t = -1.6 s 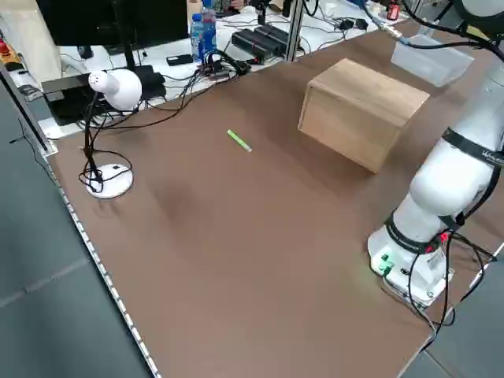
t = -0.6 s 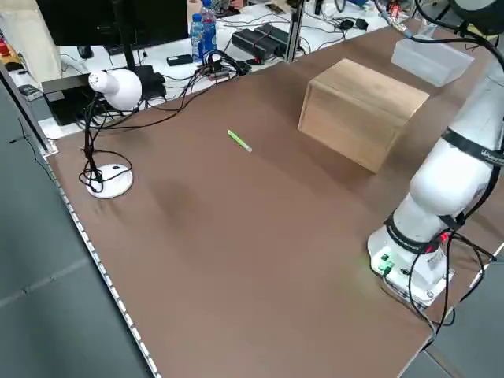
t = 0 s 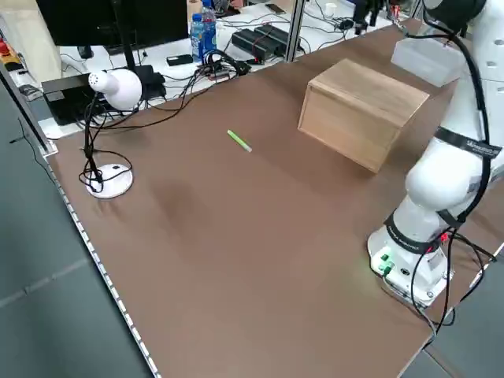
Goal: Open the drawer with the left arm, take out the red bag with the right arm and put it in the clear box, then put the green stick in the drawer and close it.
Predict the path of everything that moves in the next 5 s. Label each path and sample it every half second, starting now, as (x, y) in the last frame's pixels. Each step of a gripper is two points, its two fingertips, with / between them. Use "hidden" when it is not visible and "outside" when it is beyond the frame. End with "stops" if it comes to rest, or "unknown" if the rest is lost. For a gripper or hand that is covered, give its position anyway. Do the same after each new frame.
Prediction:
left gripper: (358, 35)/(373, 26) (368, 54)/(380, 46) (379, 72)/(387, 65) (383, 77)/(388, 74) (386, 81)/(389, 80) (385, 80)/(389, 79) (389, 76)/(393, 75) (392, 72)/(396, 71) (395, 68)/(399, 67) (393, 68)/(398, 65) (391, 64)/(396, 60)

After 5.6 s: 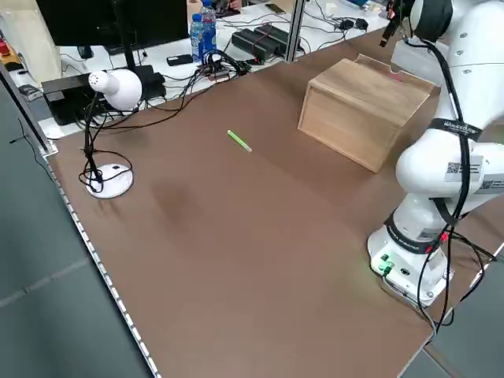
green stick: (239, 141) (239, 141) (239, 141) (239, 141) (239, 141) (239, 141) (241, 130) (244, 111) (252, 89) (283, 54) (317, 35)
left gripper: (382, 46)/(392, 39) (343, 61)/(356, 53) (305, 75)/(319, 67) (266, 107)/(284, 98) (245, 129)/(262, 120) (235, 142)/(250, 134) (234, 135)/(246, 128) (237, 114)/(246, 108) (247, 90)/(253, 86) (281, 56)/(287, 52) (314, 37)/(319, 33)

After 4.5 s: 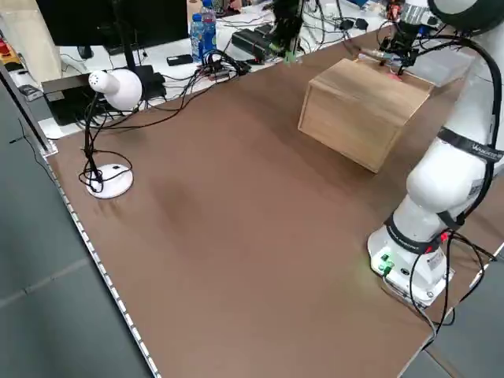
small red bag: (391, 79) (391, 79) (392, 77) (392, 74) (393, 72) hidden hidden hidden hidden (417, 57) (417, 61)
green stick: (283, 54) (317, 35) (337, 30) (347, 33) (357, 37) hidden hidden hidden hidden hidden hidden
left gripper: (281, 56)/(287, 52) (314, 37)/(319, 33) (333, 32)/(338, 28) (343, 36)/(348, 32) (353, 39)/(358, 35) (364, 49)/(370, 44) (375, 59)/(382, 53) (379, 63)/(388, 57) (357, 47)/(370, 40) (333, 32)/(350, 25) (303, 21)/(325, 15)
right gripper: (382, 66)/(400, 75) (383, 71)/(402, 80) (385, 72)/(402, 80) (386, 69)/(402, 77) (388, 66)/(402, 74) (396, 59)/(409, 66) (405, 52)/(417, 58) (411, 45)/(423, 51) (409, 39)/(425, 46) (406, 36)/(424, 42) (398, 41)/(414, 44)

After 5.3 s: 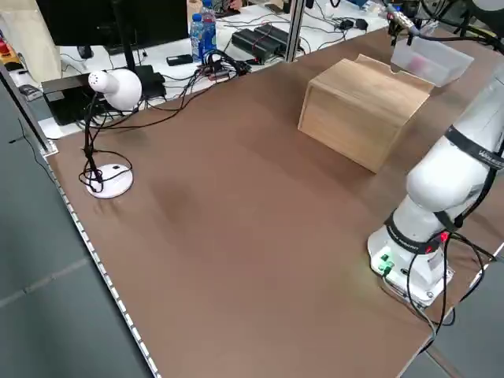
right gripper: (393, 45)/(409, 46) (393, 57)/(403, 58) (392, 69)/(397, 70) (393, 72)/(397, 73) (392, 76)/(395, 78) (390, 82)/(394, 84) (388, 87)/(392, 88) (387, 87)/(391, 89) stops

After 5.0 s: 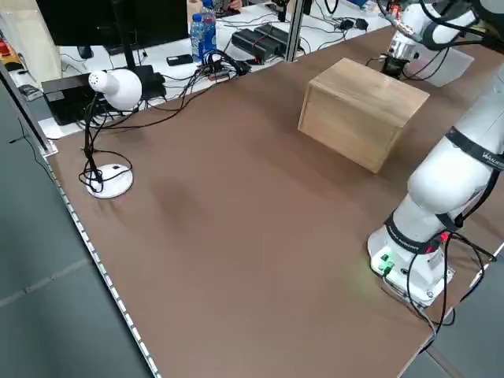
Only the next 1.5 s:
right gripper: (384, 85)/(388, 87) (388, 70)/(392, 71) outside outside

